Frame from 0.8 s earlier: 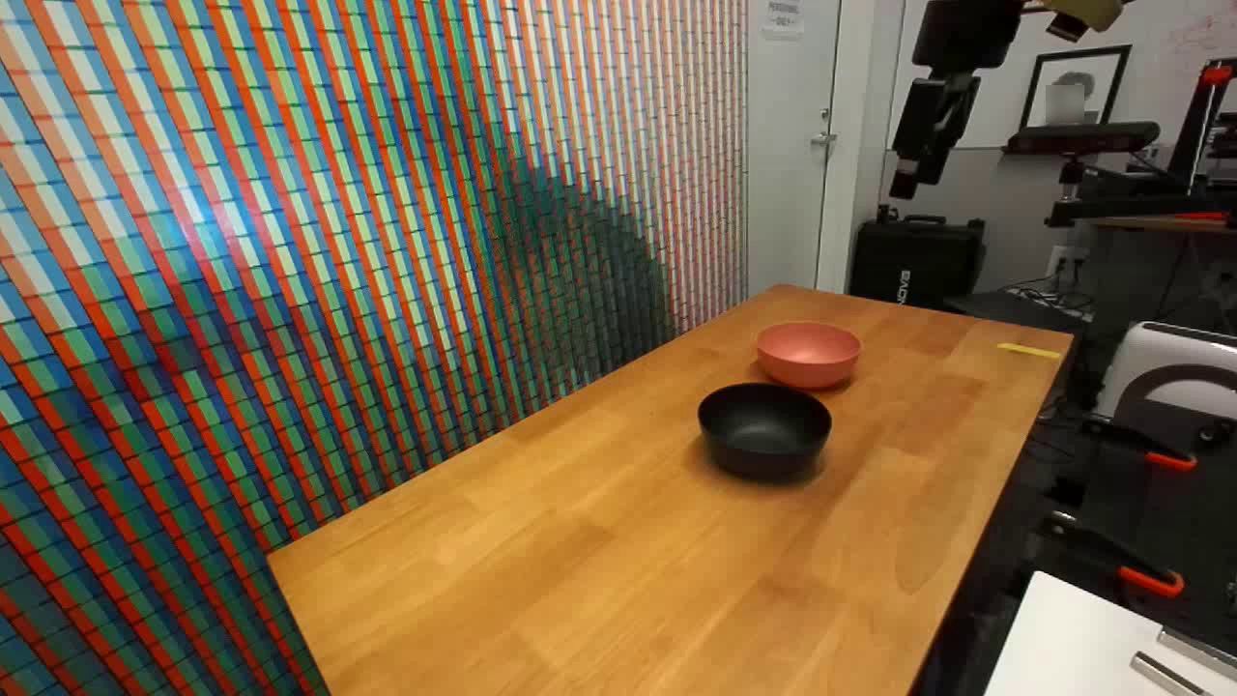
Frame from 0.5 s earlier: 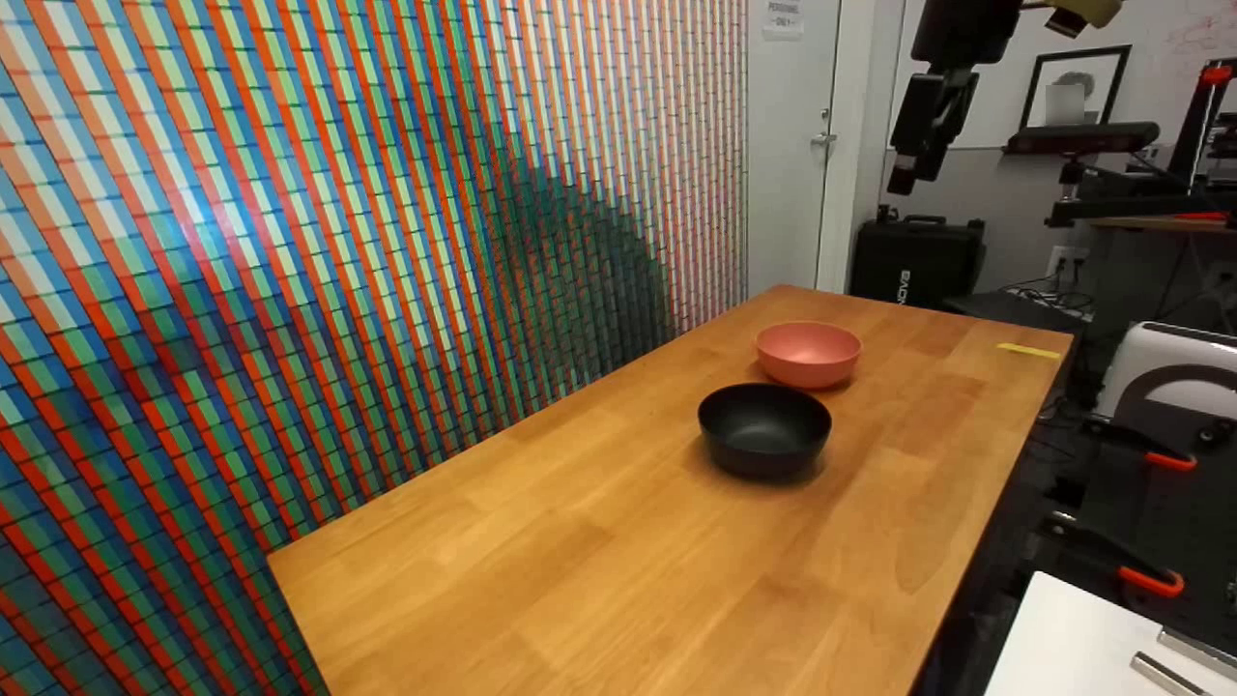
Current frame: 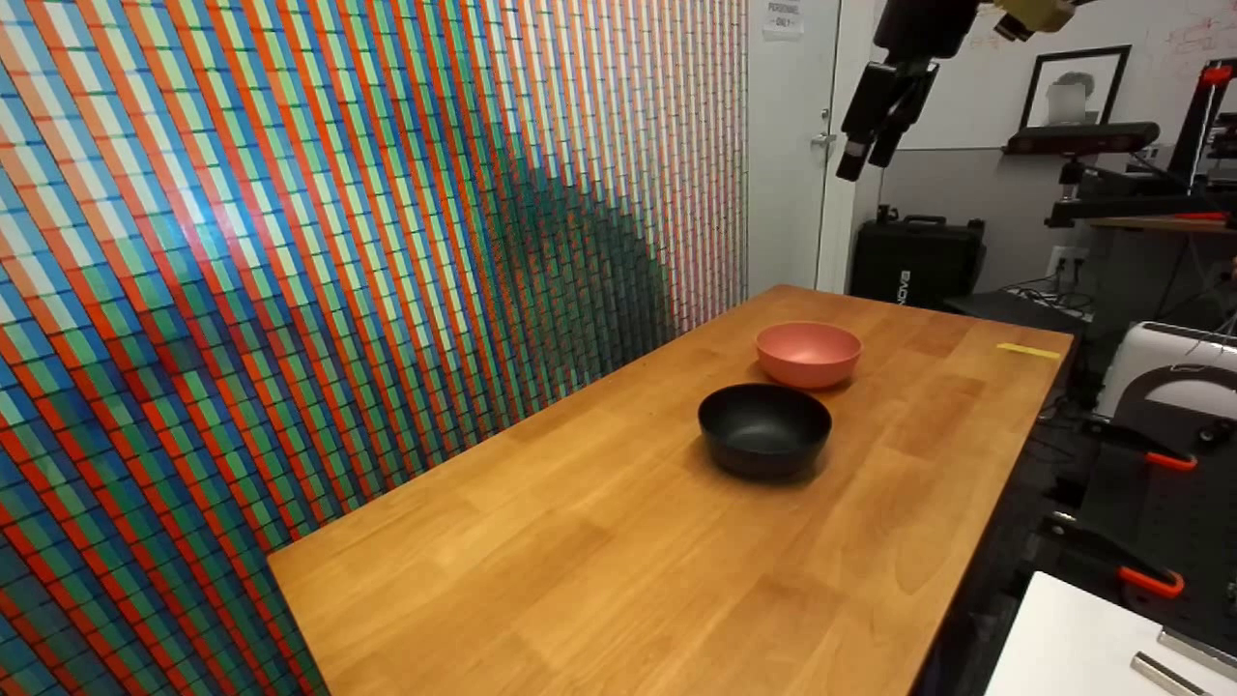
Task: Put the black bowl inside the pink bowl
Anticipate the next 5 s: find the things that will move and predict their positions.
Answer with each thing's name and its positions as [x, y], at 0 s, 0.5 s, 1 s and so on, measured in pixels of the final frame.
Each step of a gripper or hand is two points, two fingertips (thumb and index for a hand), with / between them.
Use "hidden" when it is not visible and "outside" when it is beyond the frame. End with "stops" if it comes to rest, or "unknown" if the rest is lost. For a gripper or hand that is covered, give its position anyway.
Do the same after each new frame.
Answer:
black bowl: [765, 429] [765, 429] [765, 429] [765, 429] [765, 429] [756, 425] [737, 410] [727, 356] [757, 299] [785, 292] [799, 309]
human hand: outside [1222, 327]/[1196, 342] [1222, 363]/[1191, 379] [1228, 393]/[1200, 407] outside outside [1212, 341]/[1180, 352] [1218, 300]/[1189, 308] outside outside [1235, 333]/[1224, 343]
gripper: [874, 164]/[846, 178] [814, 232]/[779, 250] [816, 315]/[783, 341] [830, 358]/[798, 388] [808, 393]/[782, 421] [787, 413]/[779, 423] [771, 390]/[768, 394] [758, 334]/[756, 335] [792, 275]/[790, 276] [838, 274]/[836, 275] [845, 299]/[842, 300]

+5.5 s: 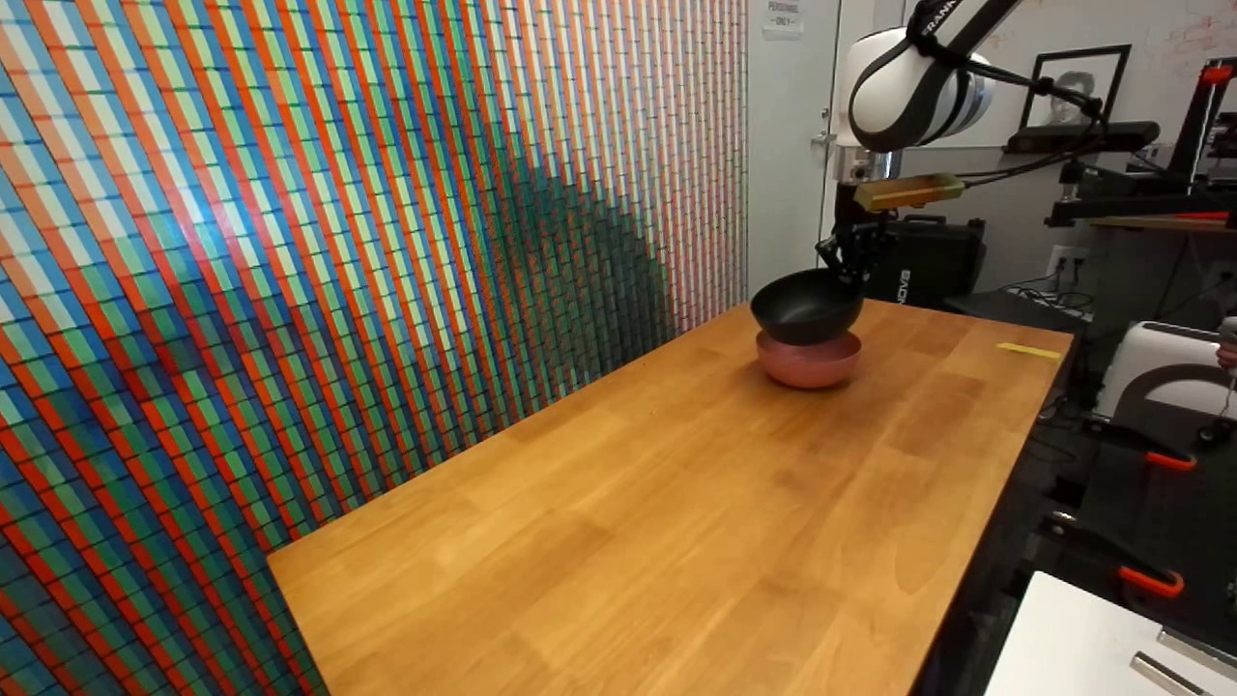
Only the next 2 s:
black bowl: [806, 307] [809, 332] stops
human hand: [1235, 323]/[1220, 333] [1234, 311]/[1211, 319] [1222, 288]/[1193, 295] [1204, 258]/[1171, 264] [1187, 228]/[1148, 234]
gripper: [855, 296]/[852, 297] [862, 293]/[847, 296] [865, 273]/[823, 280] [807, 245]/[764, 255] [774, 209]/[741, 218]

